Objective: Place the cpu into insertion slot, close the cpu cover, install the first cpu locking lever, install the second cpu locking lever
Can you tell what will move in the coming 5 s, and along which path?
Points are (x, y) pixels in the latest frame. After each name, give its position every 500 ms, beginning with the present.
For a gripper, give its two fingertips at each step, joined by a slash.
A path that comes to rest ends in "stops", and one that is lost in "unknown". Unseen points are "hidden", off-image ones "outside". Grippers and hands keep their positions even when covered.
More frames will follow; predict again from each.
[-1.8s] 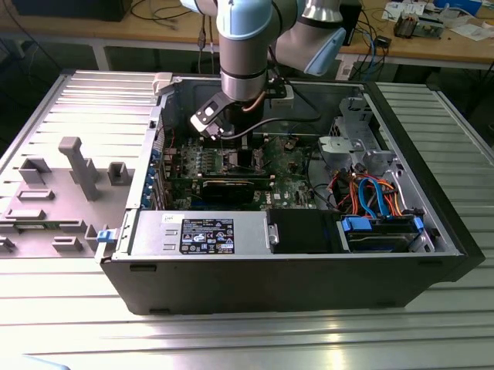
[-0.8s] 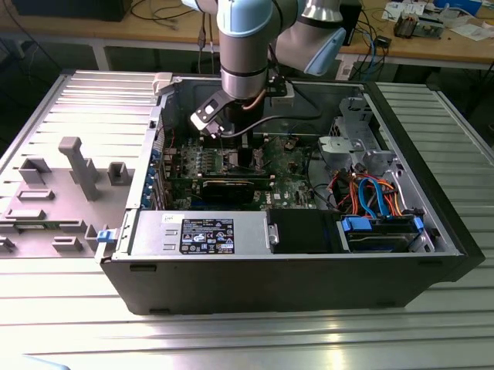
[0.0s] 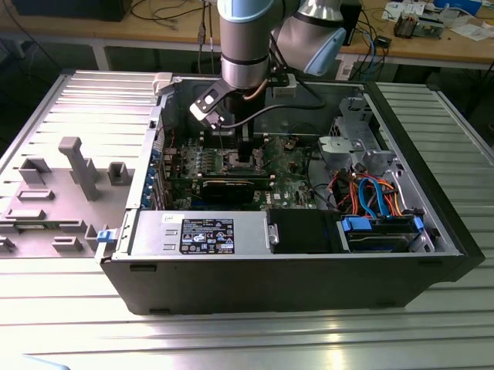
gripper: (244, 162)/(243, 146) (243, 158)/(243, 152) (243, 155)/(243, 155) (243, 154)/(243, 154) (243, 154)/(243, 153) stops

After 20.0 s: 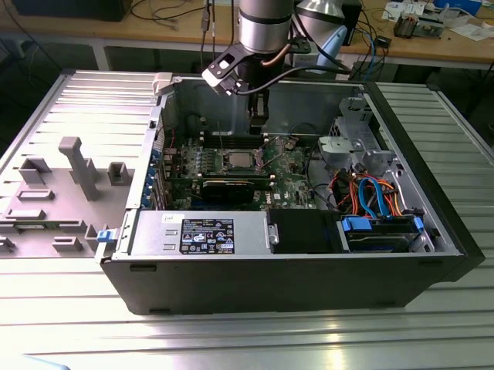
gripper: (254, 134)/(254, 133) (255, 134)/(255, 133) (256, 134)/(256, 133) (257, 134)/(257, 133) (258, 134)/(258, 133) (259, 134)/(259, 133) (260, 134)/(259, 133) (260, 134)/(260, 133) stops

